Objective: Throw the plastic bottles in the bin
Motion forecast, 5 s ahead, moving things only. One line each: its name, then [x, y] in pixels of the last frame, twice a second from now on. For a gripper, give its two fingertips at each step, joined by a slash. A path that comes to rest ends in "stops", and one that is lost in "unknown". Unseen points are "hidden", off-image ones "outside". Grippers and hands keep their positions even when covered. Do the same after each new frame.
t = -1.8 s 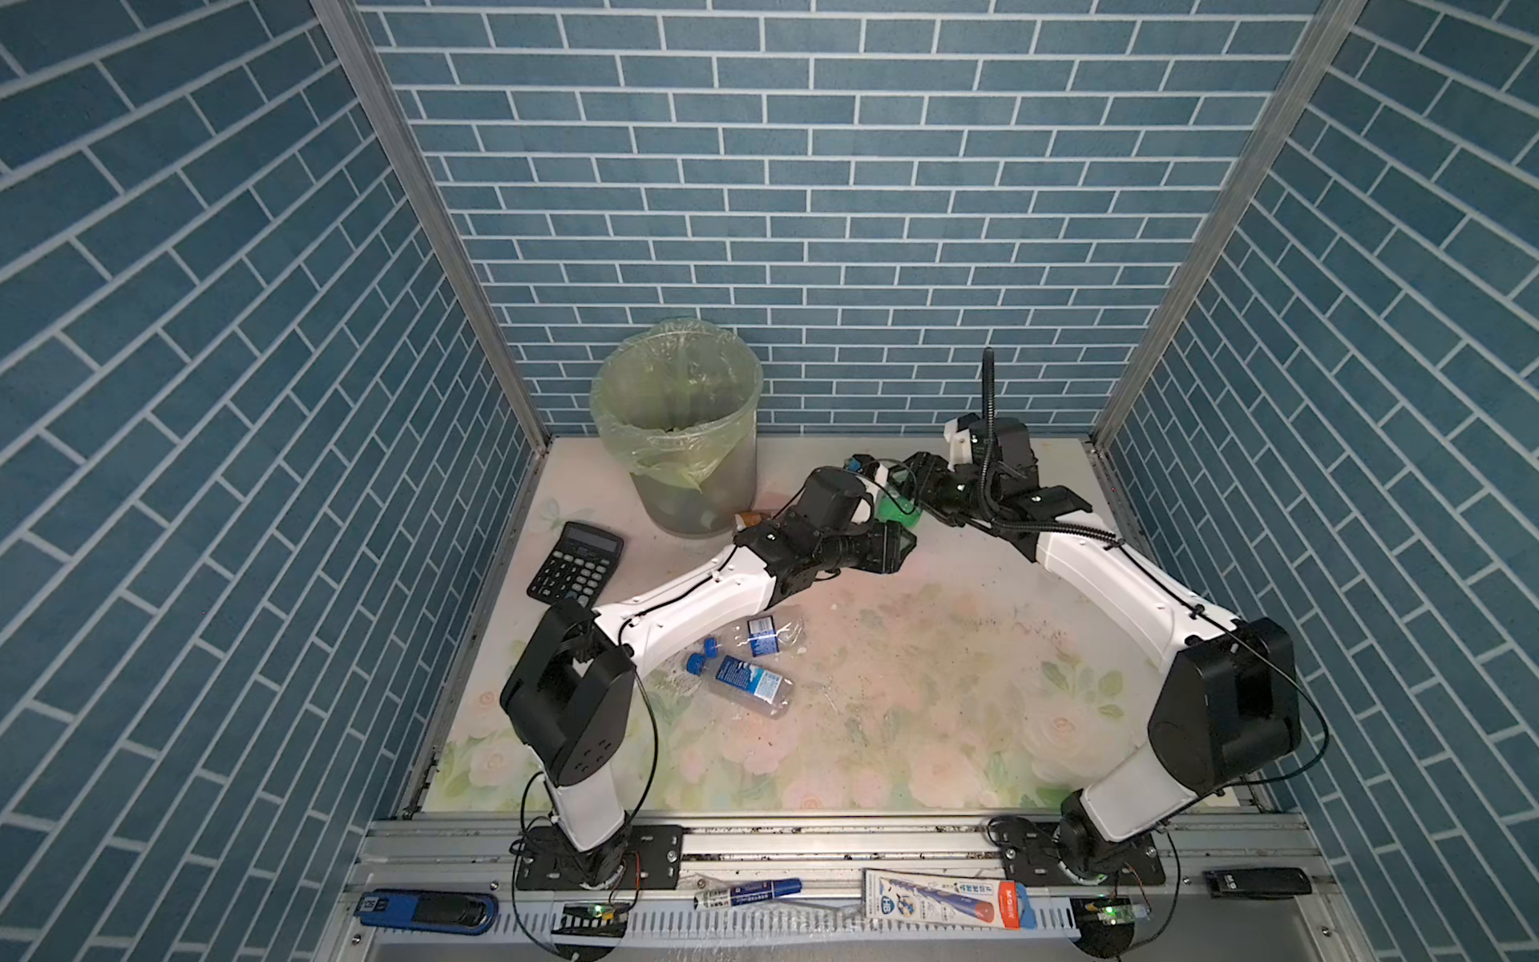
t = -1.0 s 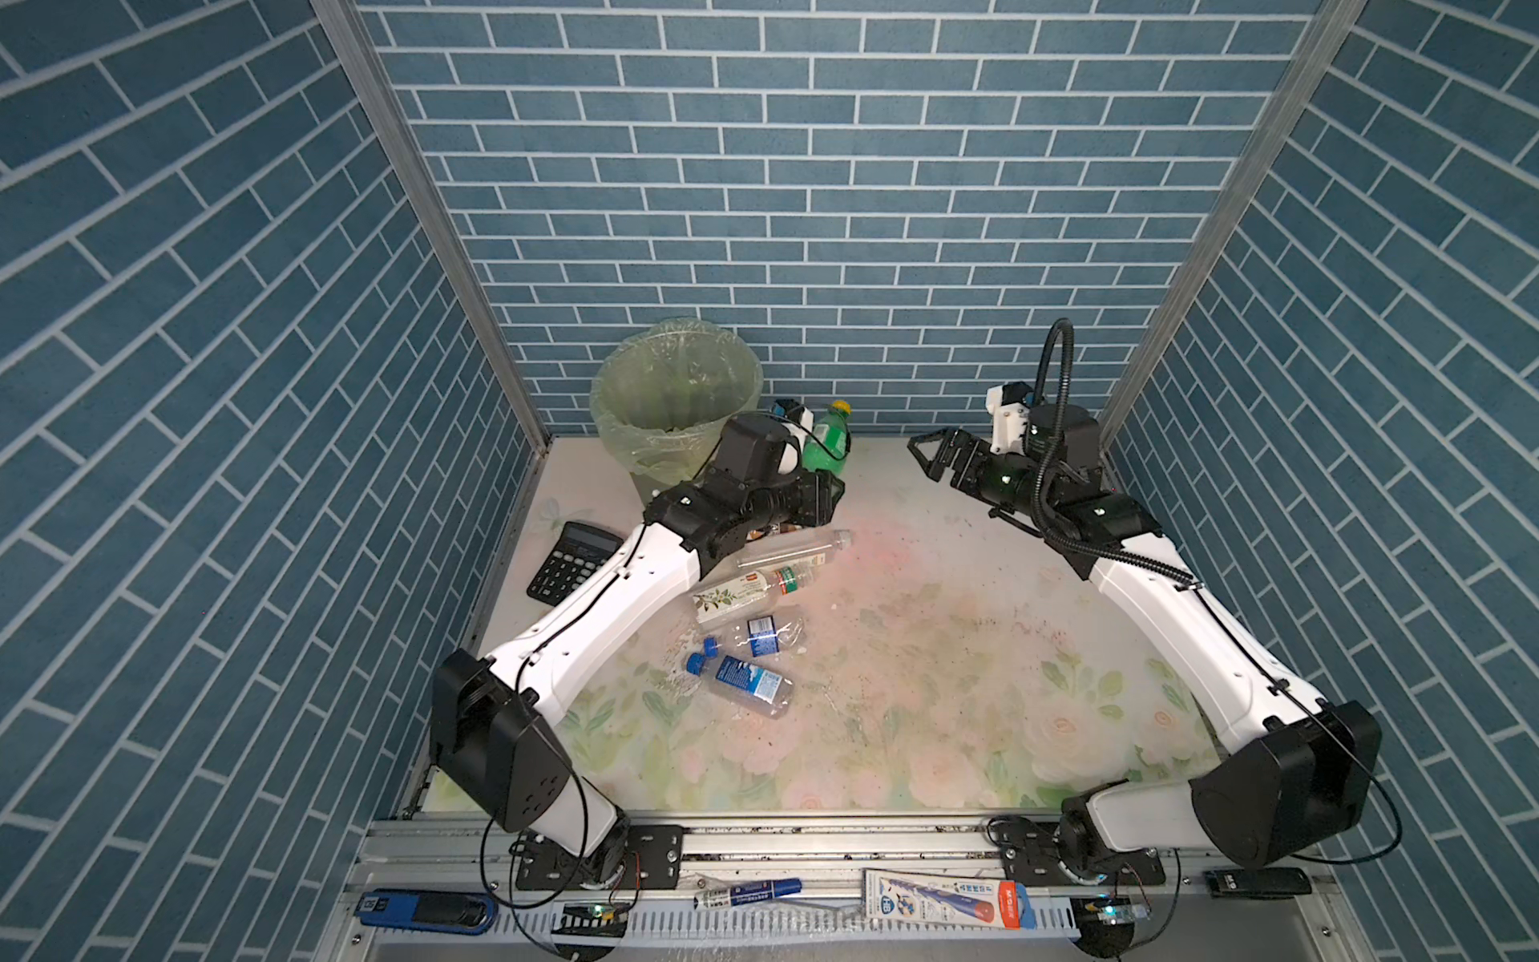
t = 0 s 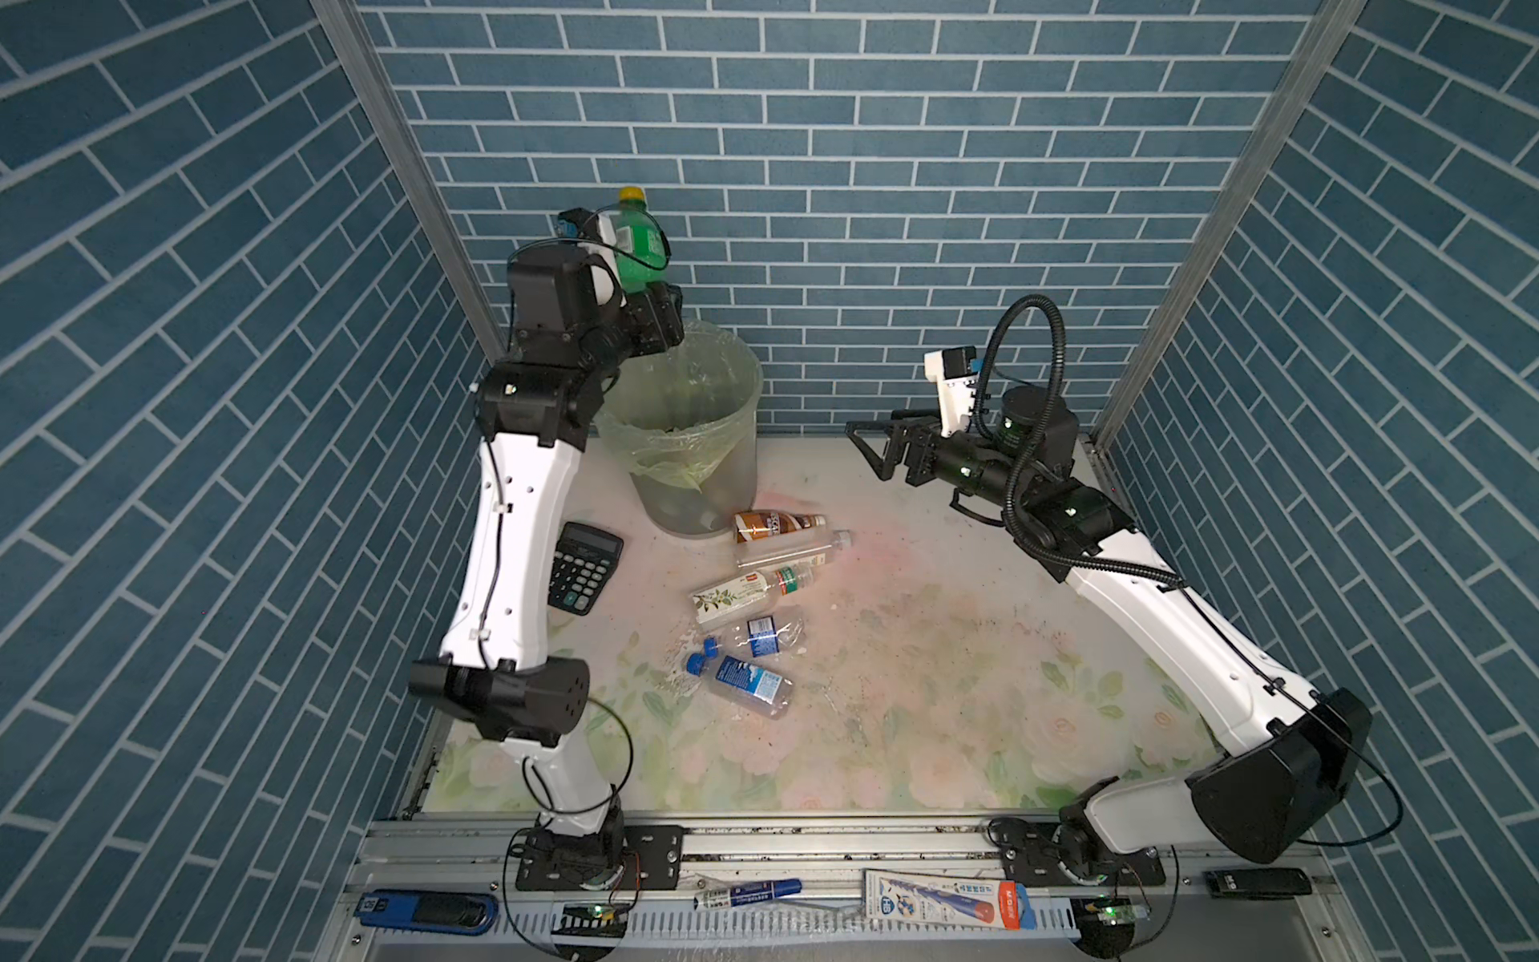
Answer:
green plastic bottle: [640, 250] [678, 406] hidden hidden [678, 406] stops
robot's left gripper: [630, 302]/[680, 293] [640, 355]/[702, 339] [676, 375]/[740, 367] [753, 443]/[818, 468] [742, 542]/[804, 561] [710, 598]/[768, 592] [699, 672]/[756, 654] [711, 697]/[767, 674] [712, 692]/[766, 666] [703, 698]/[754, 673] [706, 697]/[748, 675]
robot's right gripper: [849, 426]/[891, 416] [847, 427]/[889, 418] [849, 428]/[892, 419] [873, 446]/[923, 447] [861, 495]/[910, 500] [824, 540]/[870, 547] [813, 556]/[859, 561] [818, 558]/[865, 561] stops

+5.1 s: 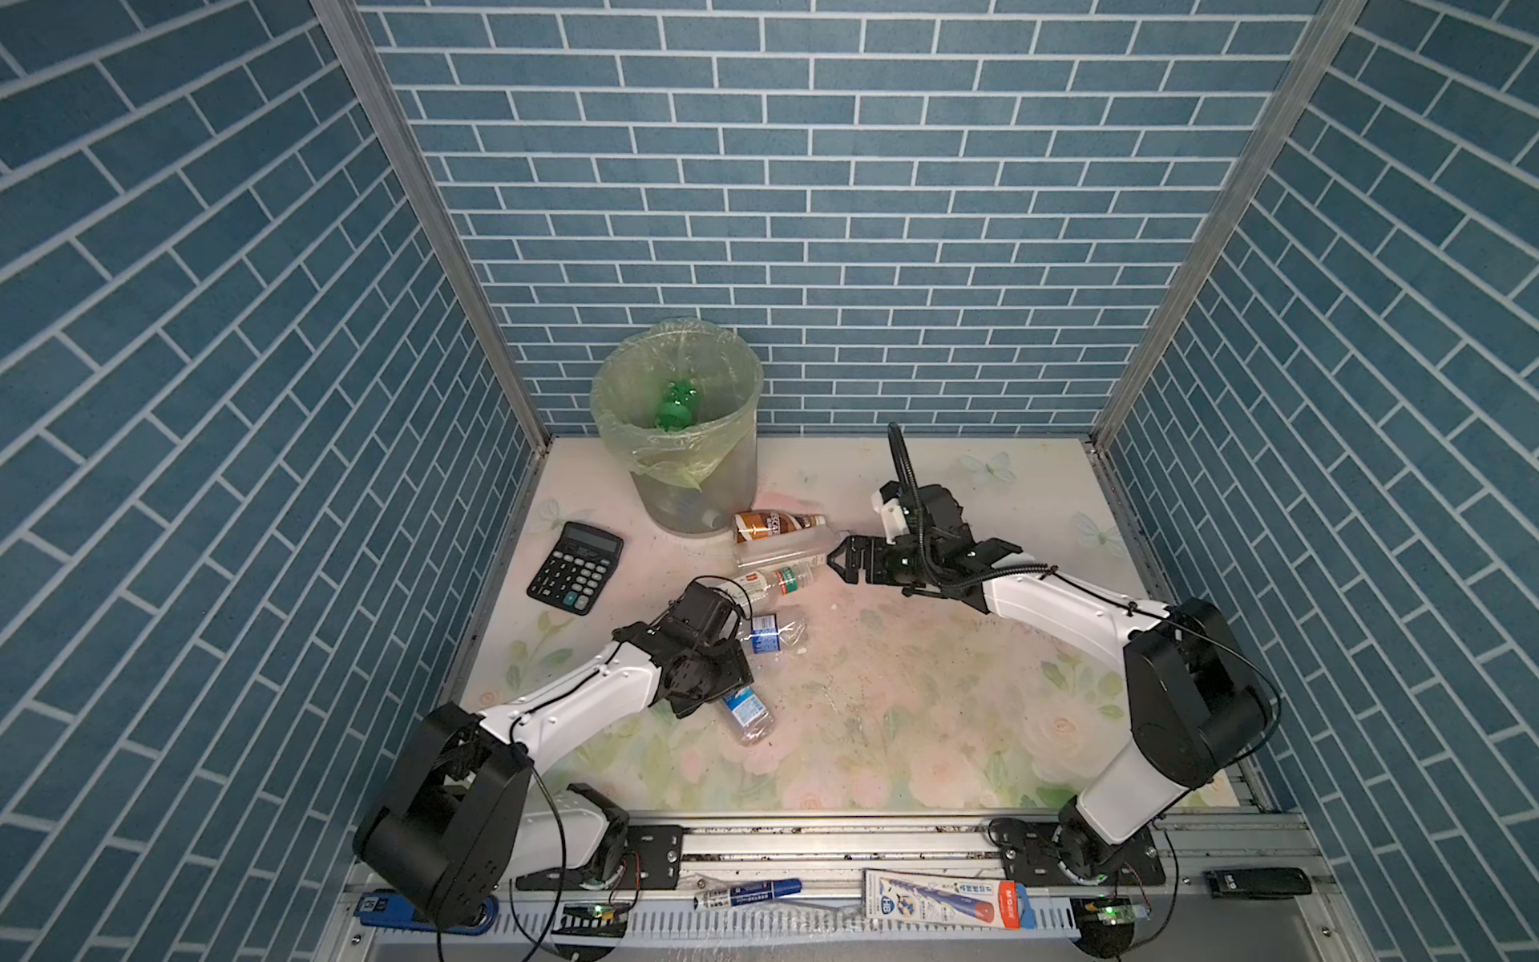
bottle with light blue label: [736, 697] [717, 697] [676, 682] [653, 667] [640, 611] [628, 512] [625, 392] [594, 195] [690, 382] [709, 391] hidden
robot's left gripper: [706, 696]/[747, 675] [693, 693]/[729, 674] [656, 682]/[685, 660] [635, 664]/[659, 642] [627, 604]/[649, 584] [609, 506]/[632, 486] [610, 381]/[633, 362] [567, 185]/[598, 169] [636, 316]/[689, 290] [655, 279]/[718, 257] [688, 365]/[747, 344]
robot's right gripper: [830, 559]/[876, 563] [834, 558]/[880, 562] [836, 559]/[882, 564] [842, 553]/[888, 558] [836, 534]/[878, 531] [792, 525]/[831, 499] [742, 480]/[786, 438] [747, 464]/[796, 421] [762, 470]/[813, 427] [770, 485]/[821, 443] [788, 514]/[839, 475]

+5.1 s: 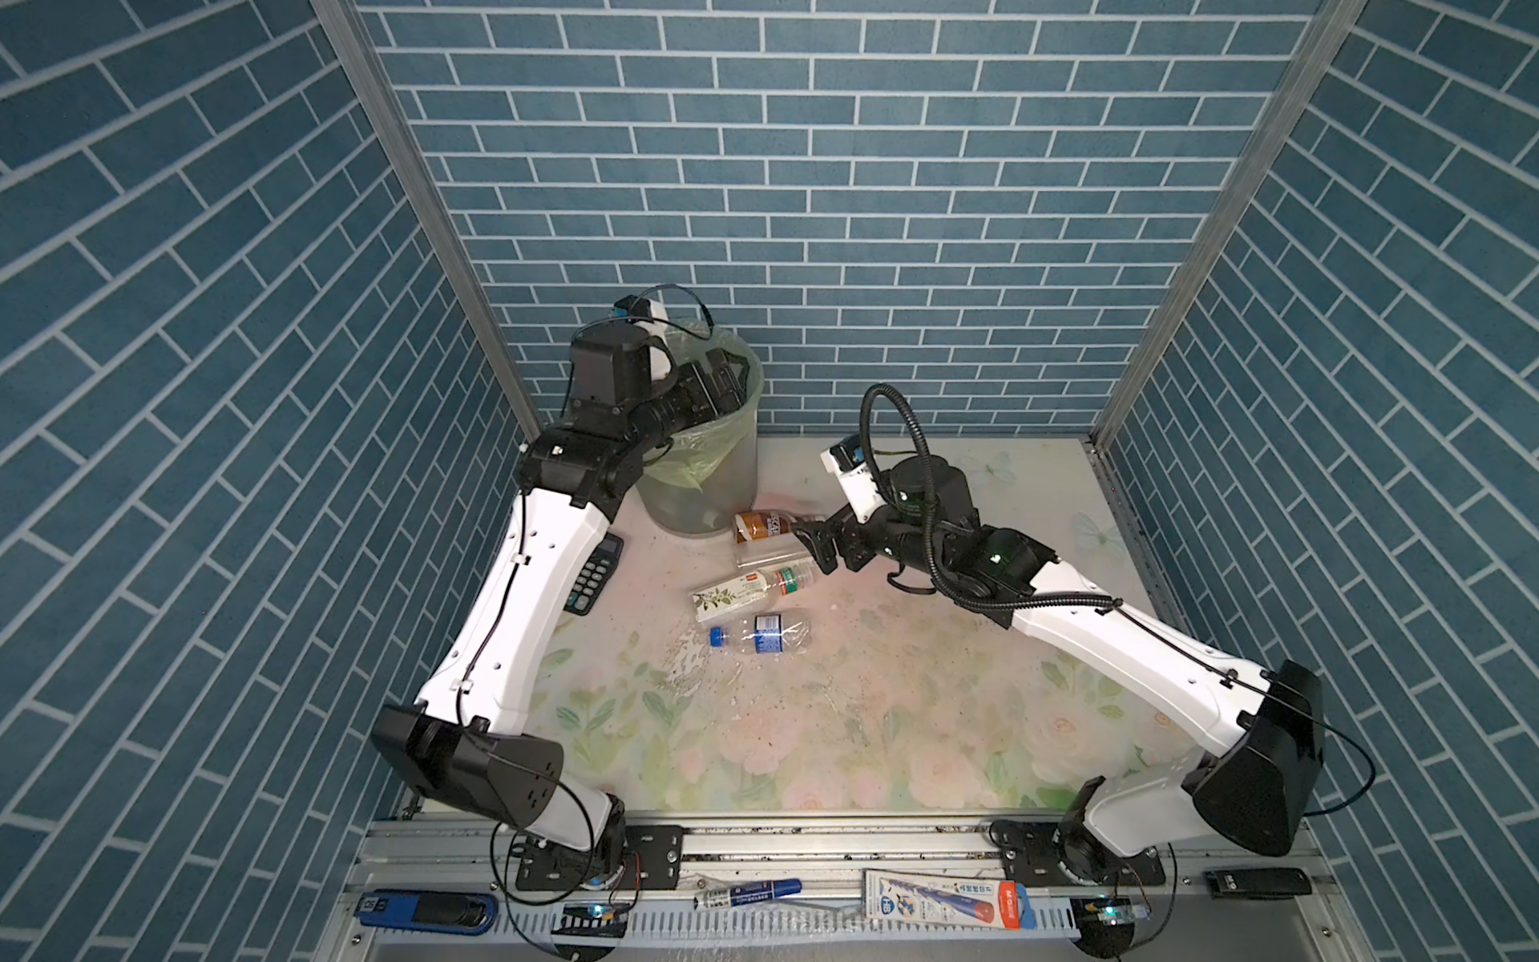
robot's left gripper: [689, 386]/[746, 363] [696, 500]/[746, 478] [688, 568]/[735, 548] [691, 590]/[736, 569] [698, 603]/[744, 582] [685, 610]/[733, 589] [683, 615]/[732, 593] [681, 618]/[730, 595] [681, 623]/[730, 600] [681, 624]/[729, 600] [683, 622]/[723, 590]
robot's right gripper: [793, 527]/[844, 488] [803, 588]/[851, 557] [782, 637]/[826, 604] [775, 651]/[816, 616] [764, 658]/[801, 622] [766, 659]/[797, 628] [762, 664]/[790, 633] [757, 661]/[789, 618] [758, 672]/[782, 636] [756, 672]/[775, 643] [748, 653]/[767, 625]

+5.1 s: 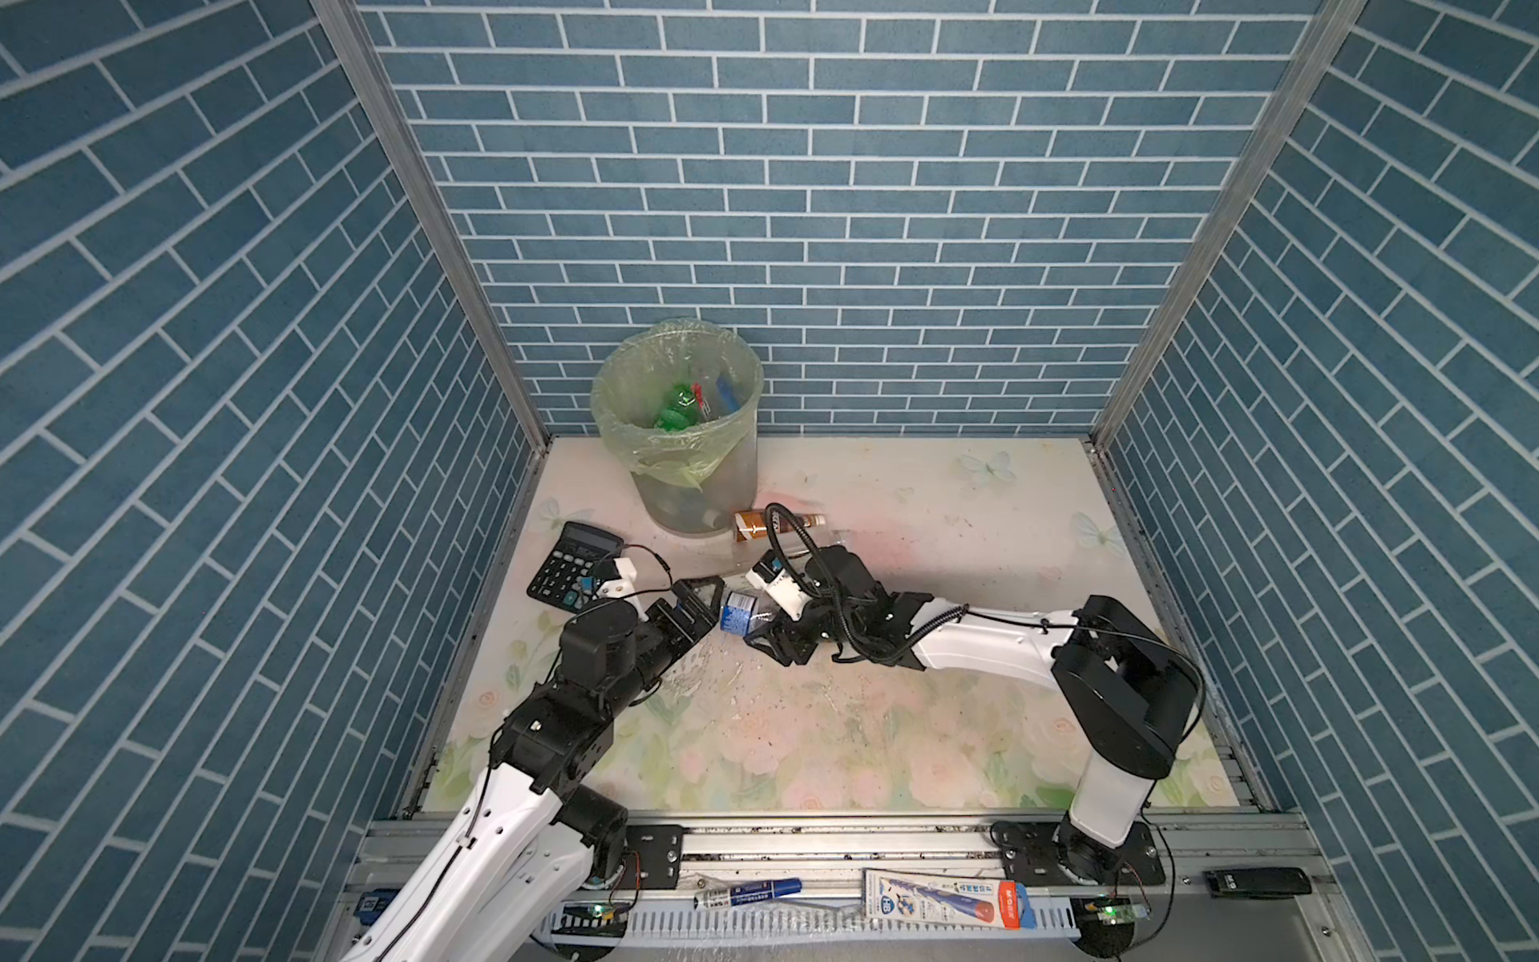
bottle with dark blue label: [736, 613] [741, 583] [743, 569] [743, 567] [740, 560] [731, 515] [690, 416] stops
robot's left gripper: [686, 617]/[722, 581] [707, 583]/[735, 541] [716, 561]/[734, 530] [721, 554]/[735, 534] [717, 547]/[733, 528] [699, 493]/[725, 477] [658, 394]/[695, 385] [589, 238]/[641, 234] [621, 329]/[684, 317] [623, 311]/[690, 296] [678, 402]/[737, 383]
robot's right gripper: [747, 638]/[768, 611] [755, 603]/[777, 575] [754, 596]/[777, 569] [752, 596]/[774, 570] [755, 595]/[783, 562] [774, 577]/[817, 534] [755, 510]/[804, 462] [757, 486]/[807, 439] [763, 478]/[811, 435] [764, 477]/[811, 437] [790, 480]/[839, 448]

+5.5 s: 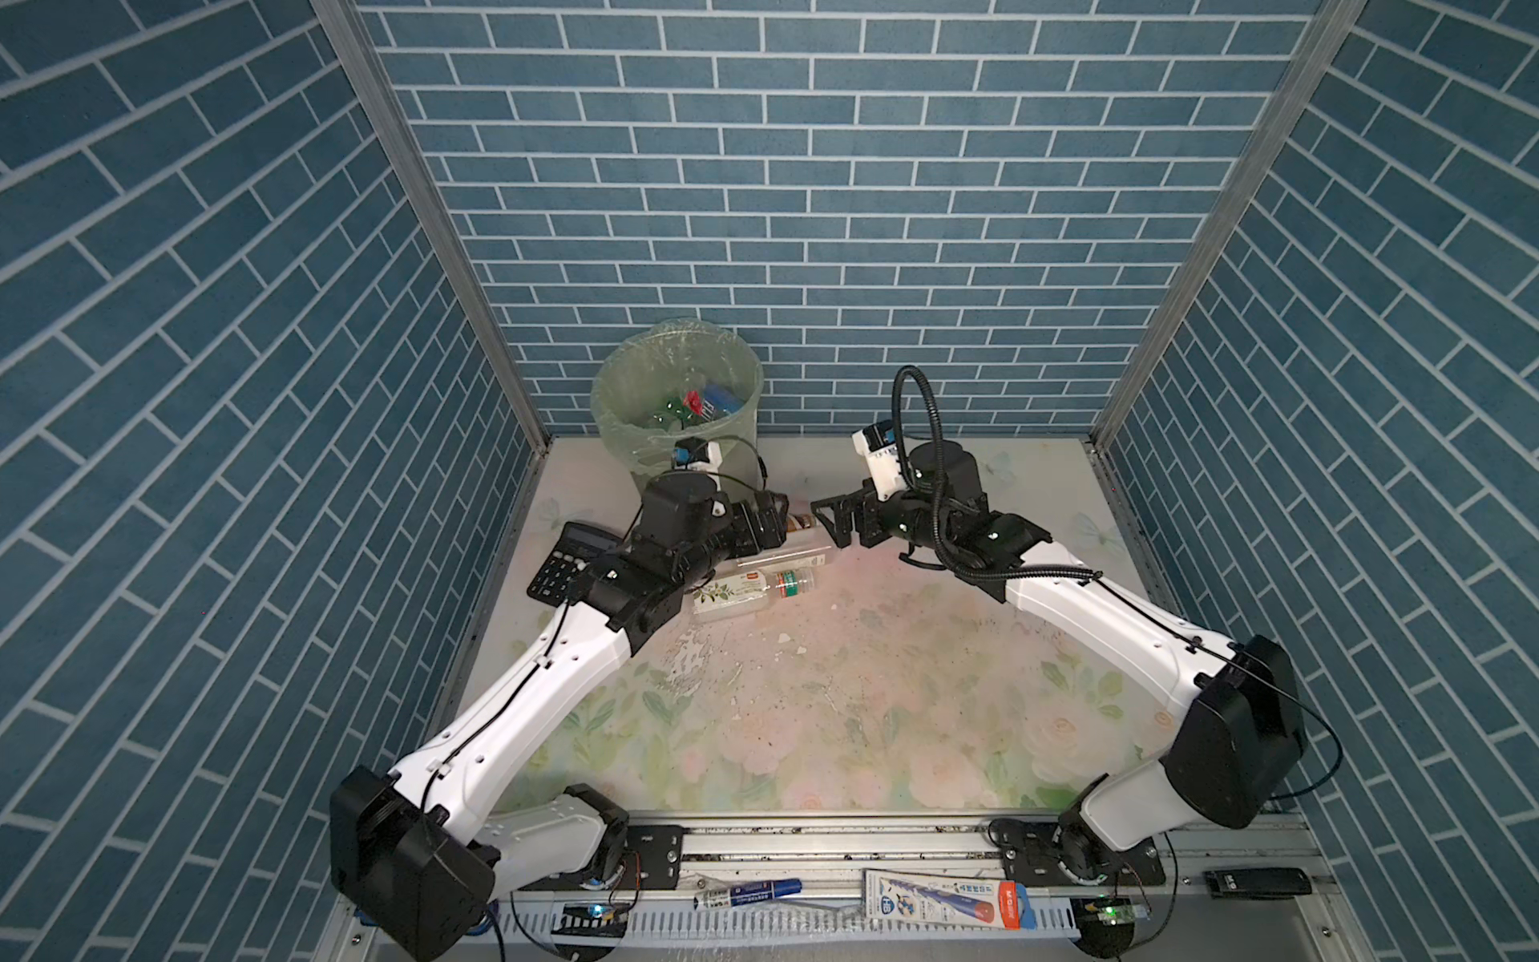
bottle with white floral label: [753, 589] [753, 589] [748, 589] [728, 593] [720, 596] [717, 596] [719, 592] [721, 592] [721, 592] [718, 579] [719, 544]
robot's left gripper: [726, 512]/[784, 499] [693, 608]/[743, 579] [681, 626]/[728, 593] [671, 626]/[717, 590] [656, 625]/[700, 586] [655, 639]/[698, 599] [647, 643]/[689, 602] [647, 644]/[688, 602] [646, 646]/[686, 604] [646, 627]/[684, 584] [653, 546]/[685, 503]
robot's right gripper: [813, 506]/[861, 486] [786, 562]/[828, 549] [773, 574]/[813, 564] [754, 593]/[793, 581] [755, 602]/[793, 581] [747, 603]/[781, 579] [737, 628]/[763, 606] [738, 627]/[759, 609] [742, 632]/[756, 618] [740, 626]/[754, 612] [738, 575]/[752, 560]

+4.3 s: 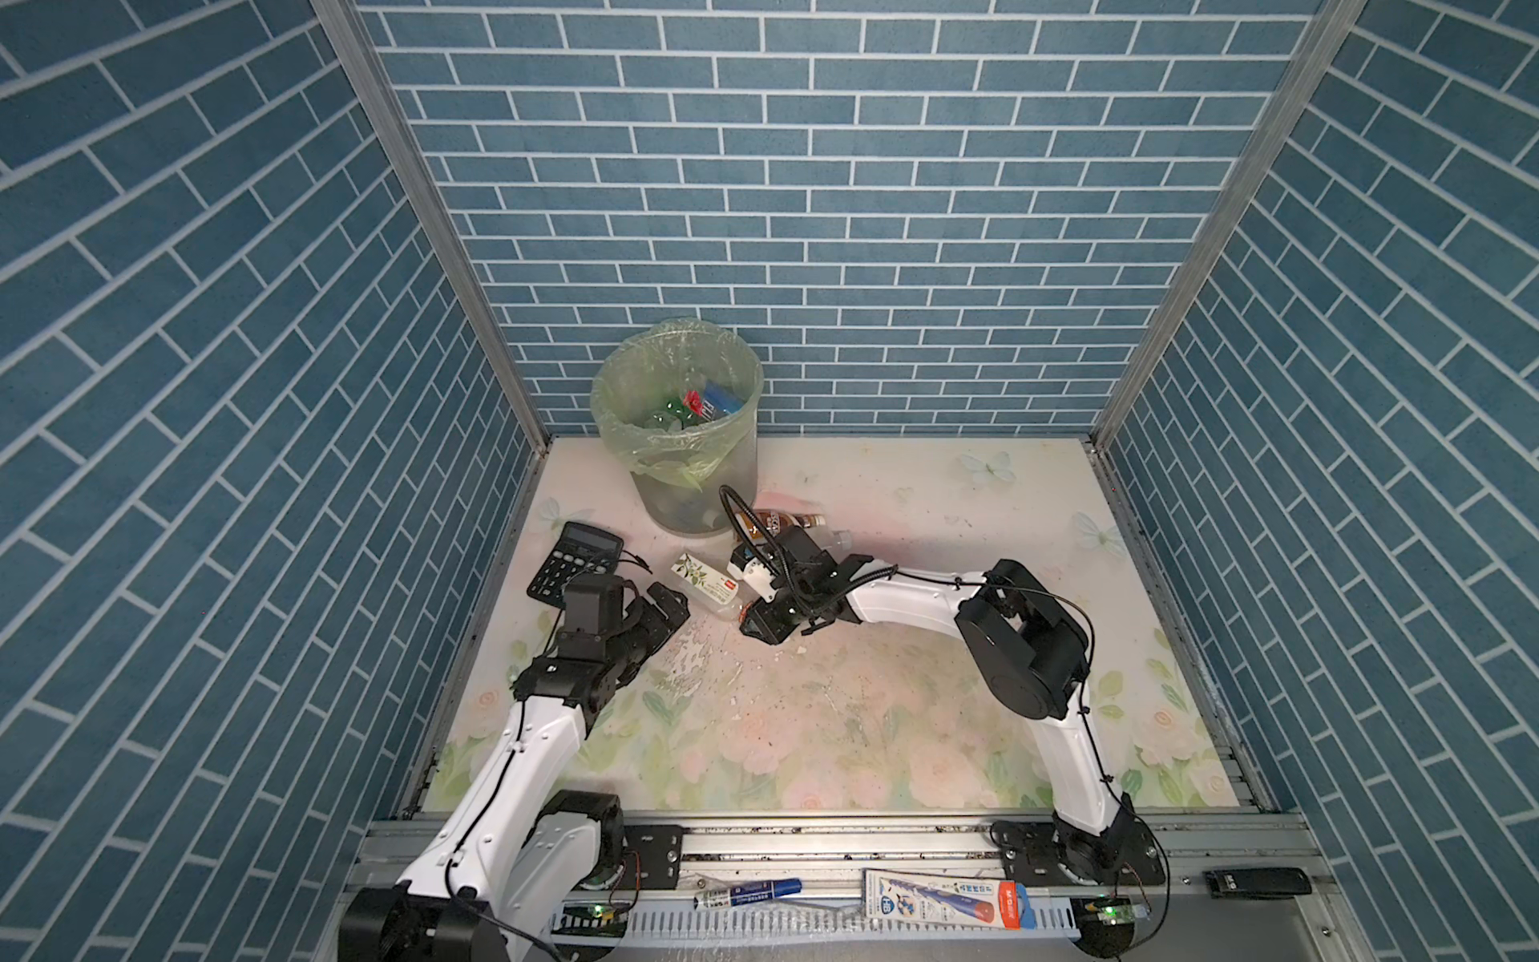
bottle with white floral label: [721, 592] [712, 553] [733, 526] [745, 519] [739, 524] [724, 436] [679, 290] [680, 334] [683, 389] stops
robot's left gripper: [646, 641]/[685, 598] [648, 567]/[682, 524] [690, 508]/[726, 468] [710, 492]/[736, 469] [709, 500]/[736, 481] [689, 403]/[724, 388] [634, 235]/[686, 228] [612, 224]/[666, 216] [648, 319]/[712, 307] [640, 306]/[705, 290] [707, 387]/[770, 377]
robot's right gripper: [742, 631]/[756, 617] [734, 592]/[748, 578] [751, 560]/[765, 547] [759, 558]/[772, 546] [776, 557]/[800, 536] [776, 524]/[814, 493] [776, 442]/[818, 409] [792, 434]/[835, 404] [797, 438]/[840, 408] [811, 431]/[857, 406] [840, 453]/[888, 447]

